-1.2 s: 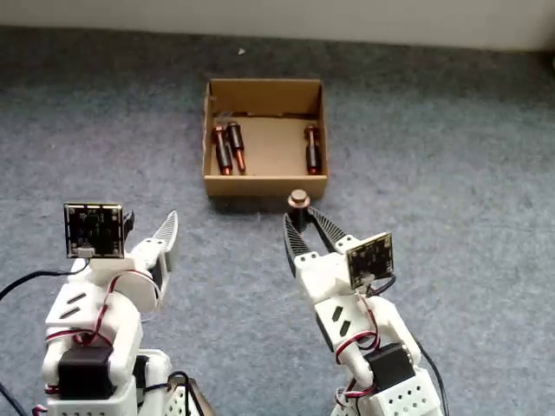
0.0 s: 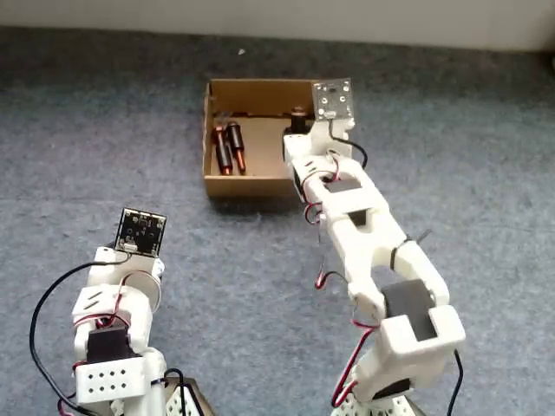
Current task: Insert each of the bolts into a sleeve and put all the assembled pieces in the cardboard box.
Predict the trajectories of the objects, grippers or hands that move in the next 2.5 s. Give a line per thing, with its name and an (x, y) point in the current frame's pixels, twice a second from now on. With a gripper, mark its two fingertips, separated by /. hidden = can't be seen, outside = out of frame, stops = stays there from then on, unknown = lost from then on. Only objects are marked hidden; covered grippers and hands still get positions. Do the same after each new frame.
copper bolt with black sleeve: (298, 127) (274, 153) (266, 159) stops
copper bolt with black sleeve: (312, 151) (302, 150) (289, 151) stops
left gripper: (115, 244)/(156, 248) (115, 244)/(156, 248) (115, 244)/(156, 248) (117, 243)/(157, 248) (132, 255)/(165, 261) (152, 270)/(176, 277)
right gripper: (287, 130)/(309, 126) (298, 142)/(322, 136) (308, 195)/(319, 191) (315, 214)/(322, 213) (319, 251)/(325, 250) (323, 296)/(329, 293)

